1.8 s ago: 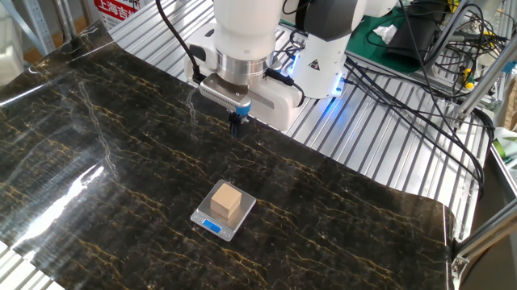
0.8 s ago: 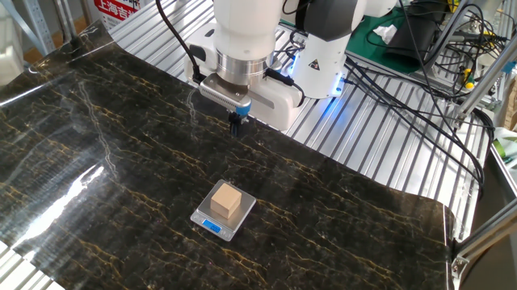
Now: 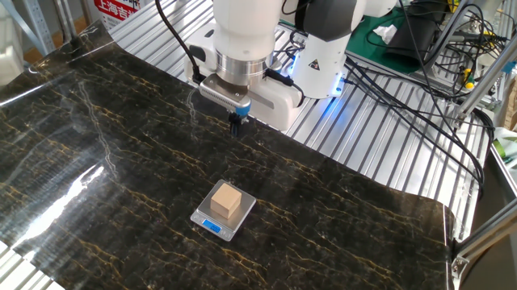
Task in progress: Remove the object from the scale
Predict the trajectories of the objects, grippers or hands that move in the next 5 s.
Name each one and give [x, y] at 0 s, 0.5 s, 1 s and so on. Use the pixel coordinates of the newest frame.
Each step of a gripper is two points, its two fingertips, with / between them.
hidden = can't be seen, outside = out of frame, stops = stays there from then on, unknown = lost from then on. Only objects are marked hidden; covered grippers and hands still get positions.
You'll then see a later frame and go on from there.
gripper: [237, 133]/[237, 133] [239, 133]/[239, 133] [239, 133]/[239, 133] [239, 133]/[239, 133] [239, 133]/[239, 133] [239, 133]/[239, 133] [239, 133]/[239, 133] [238, 133]/[238, 133] [238, 137]/[238, 137] [236, 149]/[236, 149] [235, 163]/[235, 163]

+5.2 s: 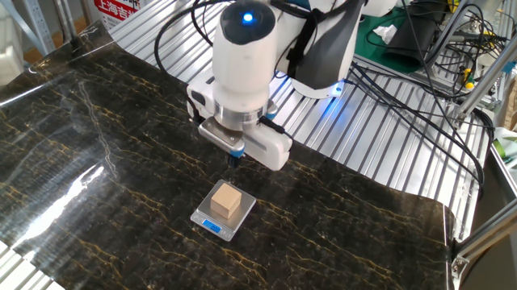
gripper: [235, 164]/[235, 164] [232, 175]/[232, 175] [226, 179]/[226, 179] [227, 179]/[227, 179] [227, 179]/[227, 179] [227, 179]/[227, 179] [227, 179]/[227, 179] [227, 179]/[227, 179] [211, 169]/[244, 189] [214, 176]/[246, 197] [212, 190]/[243, 211]

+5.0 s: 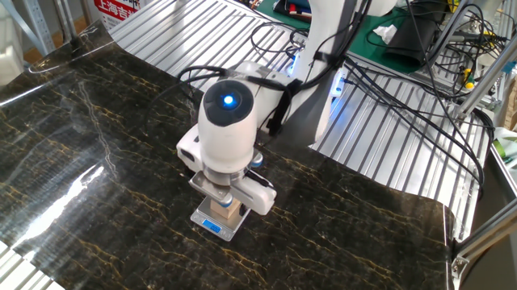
gripper: [211, 191]/[241, 211] [211, 193]/[241, 212] [212, 191]/[242, 210] [207, 194]/[237, 212] [208, 195]/[238, 213] [208, 195]/[238, 212] [208, 195]/[238, 212] [208, 195]/[238, 212] [218, 196]/[235, 206] stops

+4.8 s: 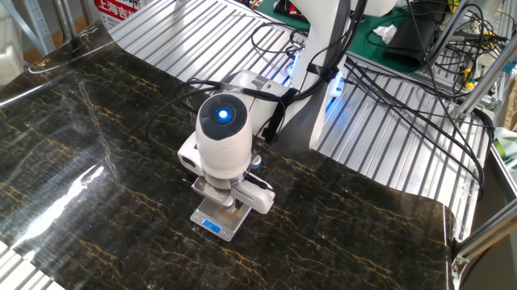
wooden cube: [229, 198] [229, 196] [229, 191] [228, 186] [224, 185] [208, 181] [194, 178] [184, 176] stops
gripper: [221, 194]/[237, 204] [220, 193]/[237, 203] [220, 188]/[237, 198] [219, 181]/[236, 192] [216, 183]/[233, 193] [204, 182]/[221, 192] [184, 173]/[202, 182] [175, 174]/[192, 182] [177, 176]/[194, 184] stops

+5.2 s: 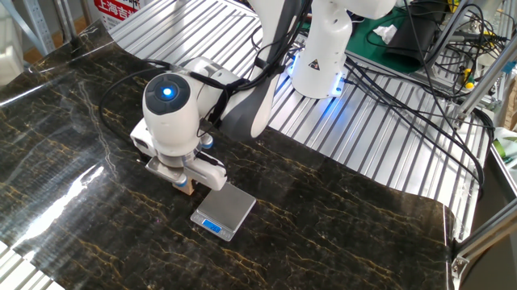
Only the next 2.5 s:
gripper: [178, 177]/[195, 186] [179, 177]/[195, 186] [179, 177]/[195, 186] [172, 174]/[202, 190] [173, 173]/[203, 189] [171, 168]/[201, 185]

